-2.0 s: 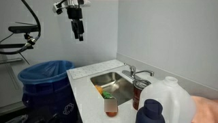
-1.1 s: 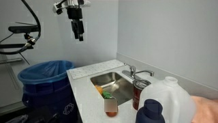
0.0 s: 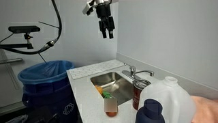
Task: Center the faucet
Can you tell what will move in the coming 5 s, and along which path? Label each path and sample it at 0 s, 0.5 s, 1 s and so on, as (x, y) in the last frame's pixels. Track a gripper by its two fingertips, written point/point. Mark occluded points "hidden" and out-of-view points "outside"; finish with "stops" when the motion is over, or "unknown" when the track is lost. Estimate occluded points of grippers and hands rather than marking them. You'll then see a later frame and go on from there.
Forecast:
chrome faucet spout: (144, 72) (144, 72) (144, 72) (144, 72) (144, 72) (144, 72) (144, 72) (144, 73) (139, 73) (133, 73) (128, 72)
gripper: (112, 38)/(106, 38) (129, 44)/(121, 44) (130, 44)/(123, 44) (143, 50)/(134, 49) (152, 60)/(143, 58) (158, 67)/(150, 65) (161, 75)/(152, 72) (160, 78)/(151, 75) (158, 76)/(147, 73) (147, 77)/(136, 73) (139, 77)/(129, 73)

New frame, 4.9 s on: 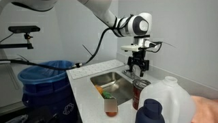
chrome faucet spout: (128, 72) (126, 71) (123, 69) (122, 68) stops
gripper: (141, 77)/(131, 73) (134, 76)/(124, 72) (128, 74)/(118, 70) (123, 72)/(113, 68) (122, 68)/(112, 65) (123, 62)/(113, 60) (122, 55)/(113, 53) (120, 53)/(111, 51) (117, 53)/(108, 51) (113, 54)/(105, 51) (113, 54)/(105, 51)

